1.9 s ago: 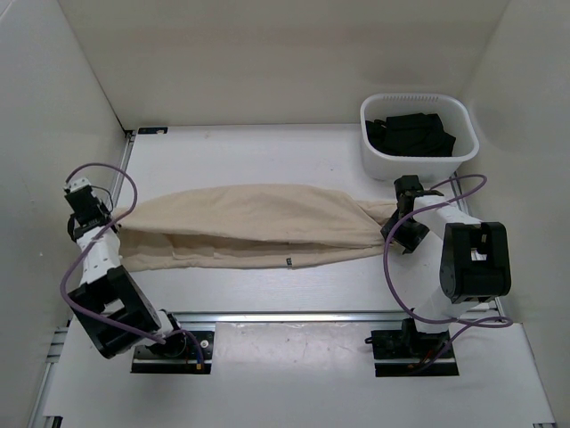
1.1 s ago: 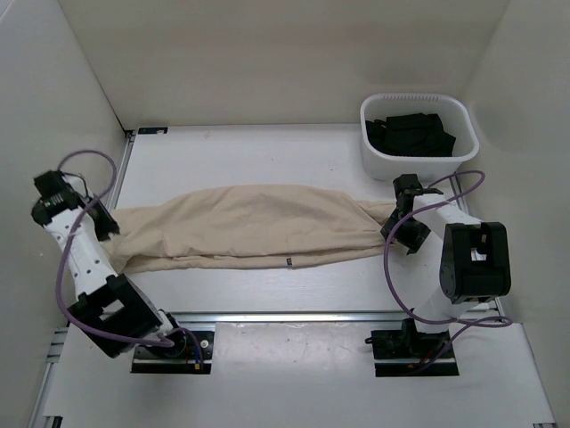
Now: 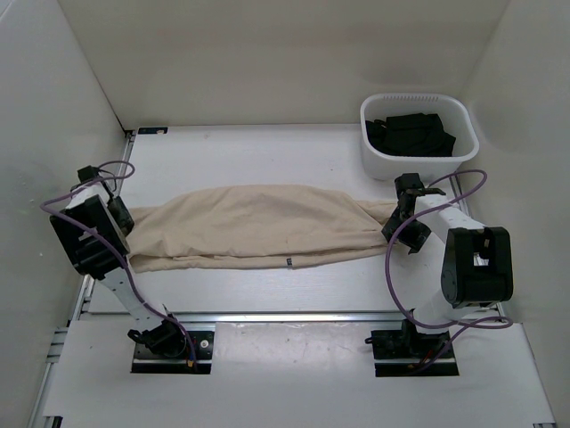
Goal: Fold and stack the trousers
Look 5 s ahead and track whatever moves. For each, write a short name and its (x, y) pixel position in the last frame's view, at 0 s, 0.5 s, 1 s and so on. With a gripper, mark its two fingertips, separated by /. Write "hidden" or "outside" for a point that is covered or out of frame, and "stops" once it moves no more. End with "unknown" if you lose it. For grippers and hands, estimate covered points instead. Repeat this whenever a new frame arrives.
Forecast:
beige trousers: (248, 228) (247, 229) (245, 228) (250, 229) (253, 230) (259, 231) (251, 232) (238, 233) stops
robot's left gripper: (115, 239)/(129, 233) (115, 225)/(115, 225) (100, 217)/(106, 215) (82, 224)/(110, 214) (97, 255)/(125, 247) (105, 256)/(134, 248) (123, 251)/(152, 247) (123, 251)/(152, 247) (122, 251)/(151, 247) (116, 242)/(146, 237) (117, 246)/(146, 241)
robot's right gripper: (392, 241)/(410, 251) (392, 241)/(410, 252) (391, 242)/(411, 254) (401, 221)/(424, 242) (393, 213)/(402, 229) (418, 231)/(419, 232) (304, 191)/(306, 191) (239, 234)/(246, 231) (258, 218)/(258, 218) (295, 244)/(310, 242) (323, 238)/(348, 248)

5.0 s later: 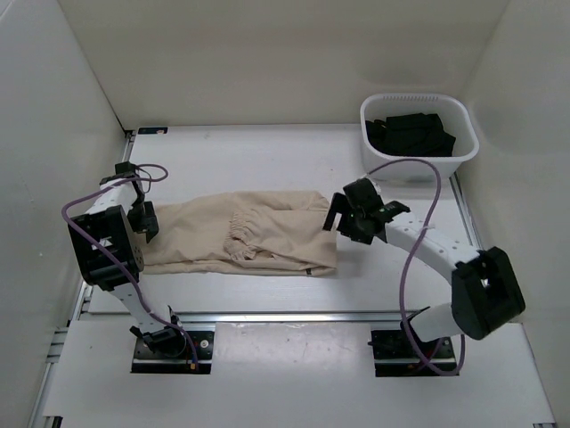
beige trousers: (238, 235) (241, 237) (305, 232) (277, 235) (273, 233) (273, 233) (273, 233) (272, 234) (270, 236) (267, 237) (263, 229)
robot's left gripper: (117, 245)/(146, 241) (116, 247)/(145, 243) (117, 243)/(147, 238) (119, 243)/(149, 237) (121, 244)/(150, 239) (121, 244)/(150, 239) (190, 202)/(218, 206) (221, 265)/(243, 283) (224, 251)/(246, 271) (197, 227)/(223, 227) (213, 261)/(227, 258)
robot's right gripper: (324, 228)/(350, 237) (322, 260)/(322, 260) (386, 209)/(386, 209) (246, 229)/(246, 229) (236, 238)/(236, 238) (226, 254)/(241, 244) (297, 231)/(301, 230) (325, 246)/(329, 247) (316, 224)/(338, 231) (300, 213)/(321, 220) (300, 234)/(300, 234)

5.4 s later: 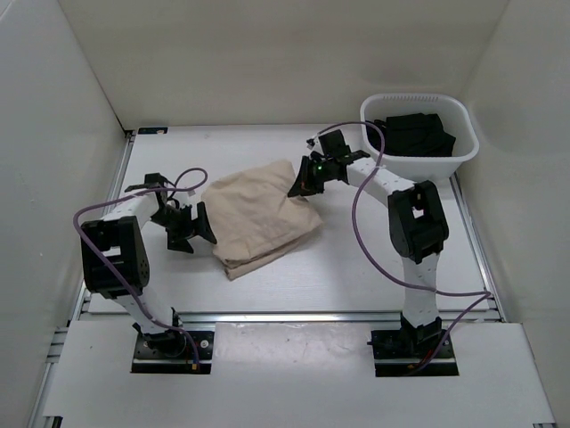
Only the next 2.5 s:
beige trousers: (259, 215) (270, 237) (271, 231) stops
robot's left gripper: (195, 251)/(216, 242) (171, 239)/(191, 226) (159, 238)/(180, 223) (155, 240)/(175, 223) (110, 240)/(137, 224) (97, 234)/(126, 217)
robot's right gripper: (289, 196)/(289, 196) (313, 242)/(313, 242) (312, 233)/(312, 233) (311, 206)/(334, 216) (414, 199)/(447, 214) (416, 212)/(451, 225)

